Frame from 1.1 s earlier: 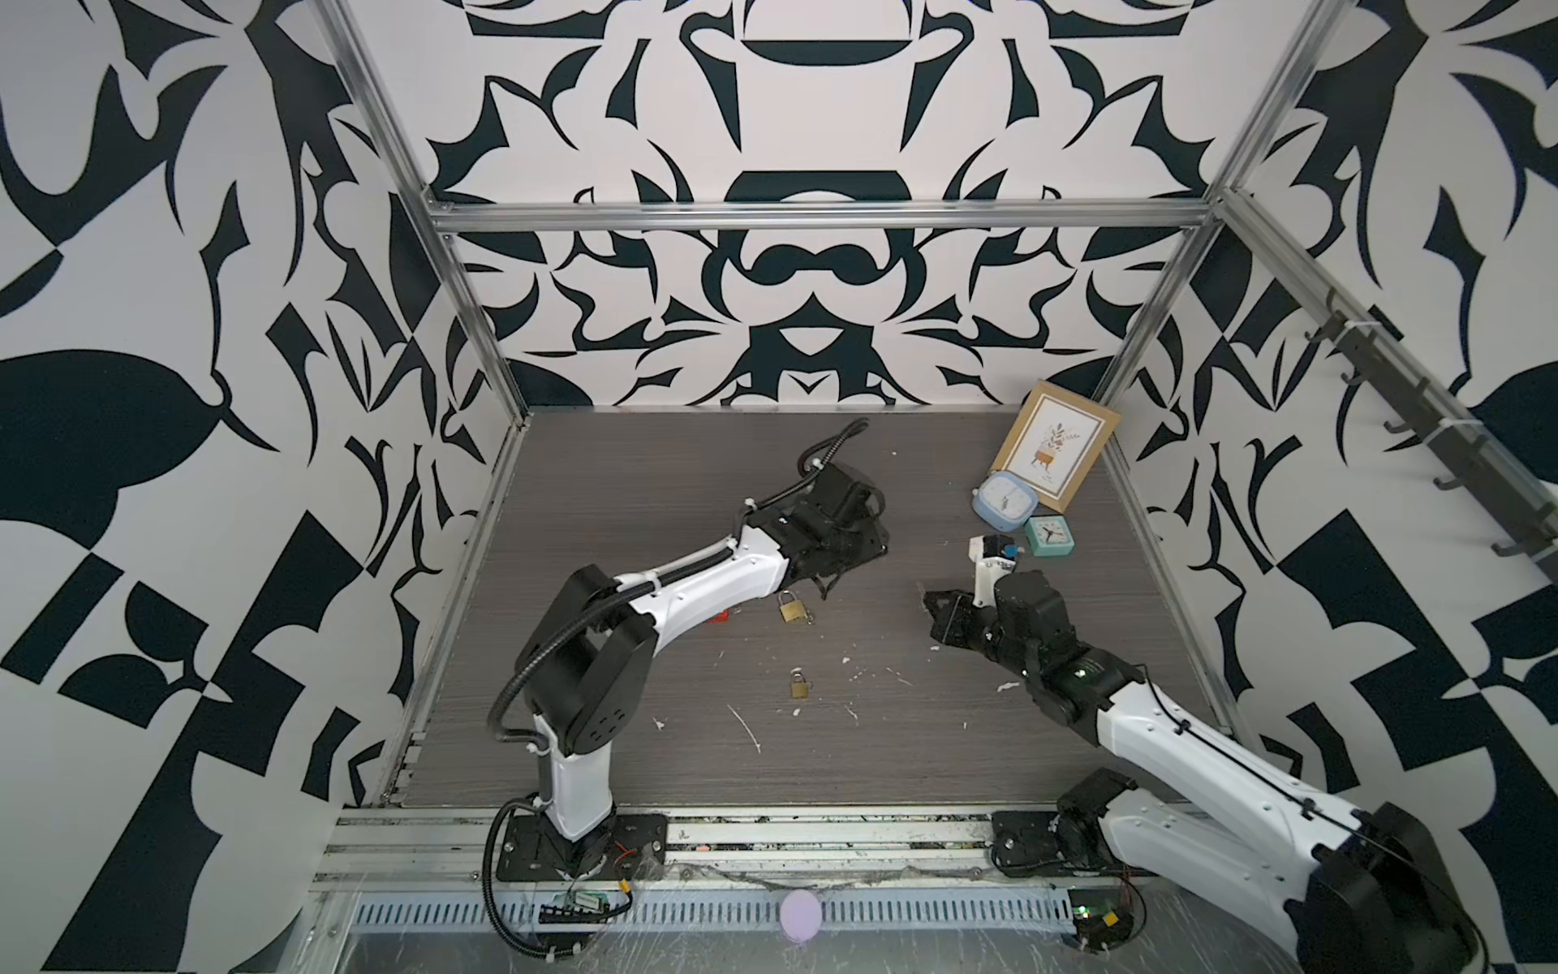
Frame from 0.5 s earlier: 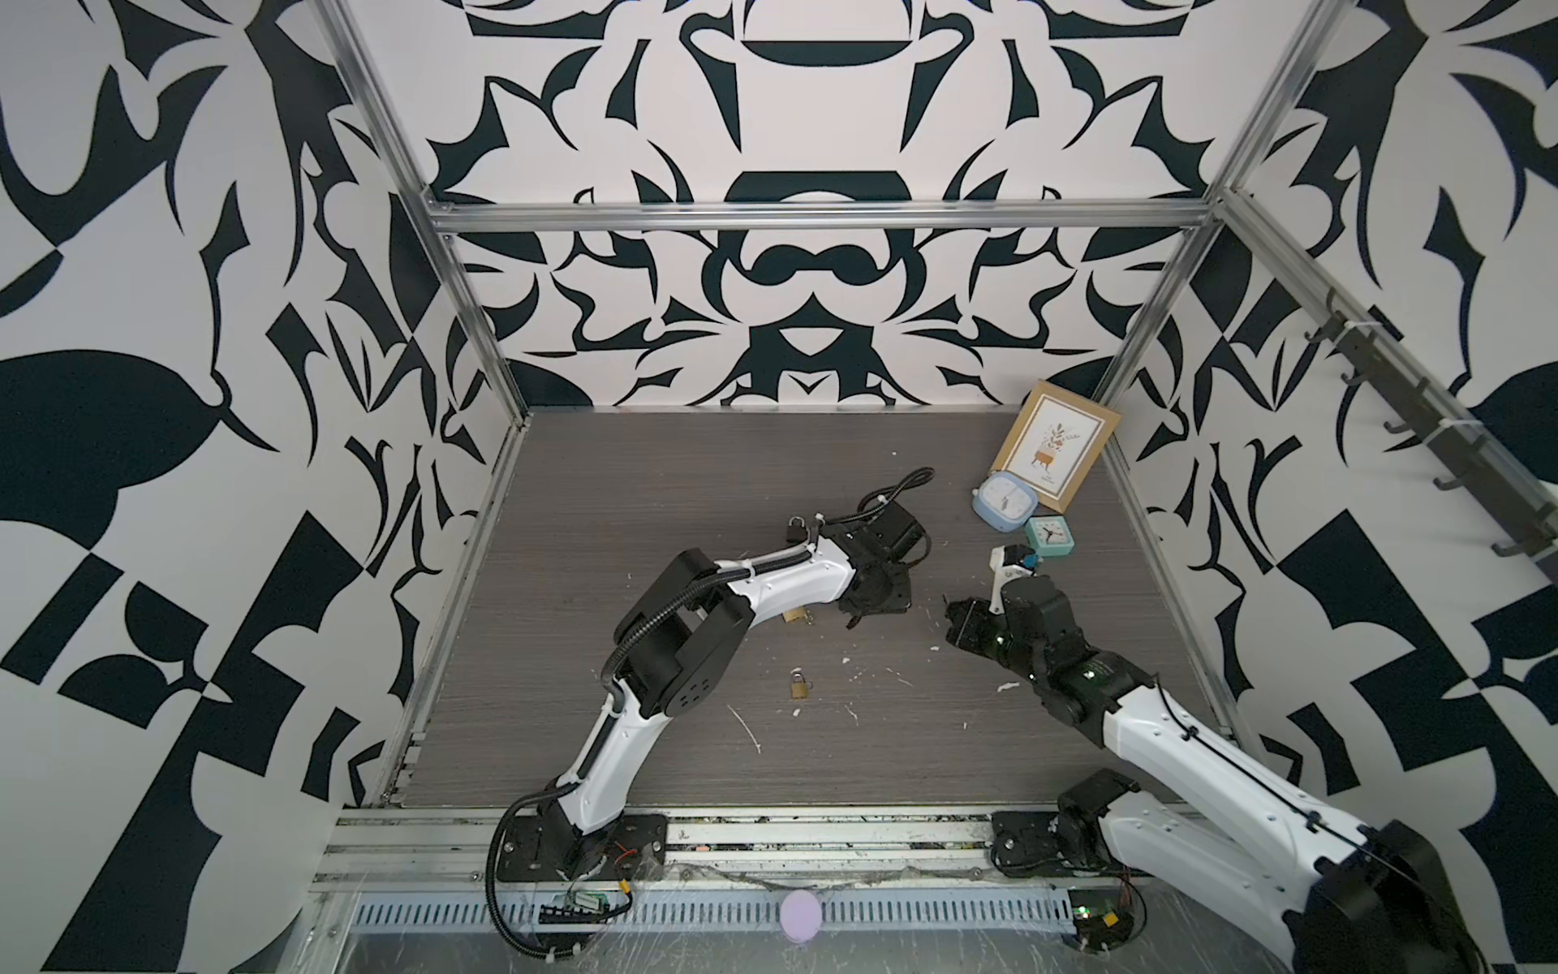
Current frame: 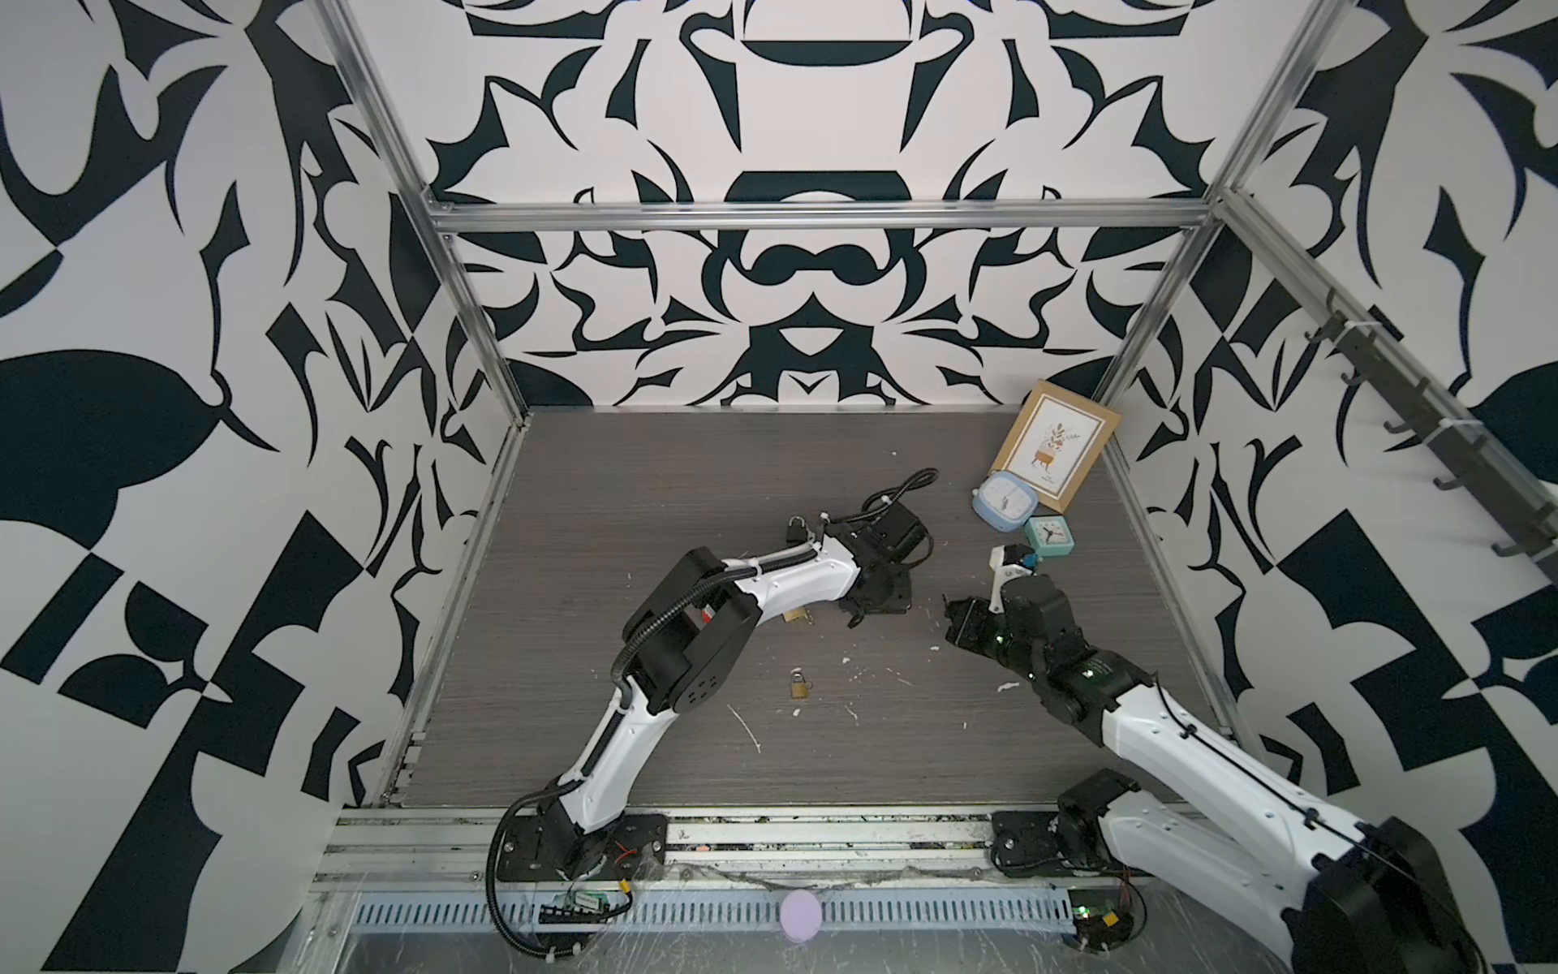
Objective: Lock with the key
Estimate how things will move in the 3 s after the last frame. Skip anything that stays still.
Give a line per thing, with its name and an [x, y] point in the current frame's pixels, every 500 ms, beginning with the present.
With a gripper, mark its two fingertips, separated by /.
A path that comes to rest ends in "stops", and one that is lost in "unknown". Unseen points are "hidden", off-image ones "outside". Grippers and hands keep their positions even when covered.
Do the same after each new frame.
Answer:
robot's left gripper: [874, 602]/[897, 601] [859, 588]/[897, 590] [722, 495]/[772, 495] [571, 556]/[621, 543] [560, 576]/[606, 563] [593, 557]/[650, 555] [593, 552]/[652, 551]
robot's right gripper: [950, 606]/[951, 606] [953, 604]/[954, 604] [910, 582]/[910, 583] [896, 580]/[919, 586] [979, 548]/[1024, 553] [993, 577]/[1041, 577] [988, 560]/[1050, 562]

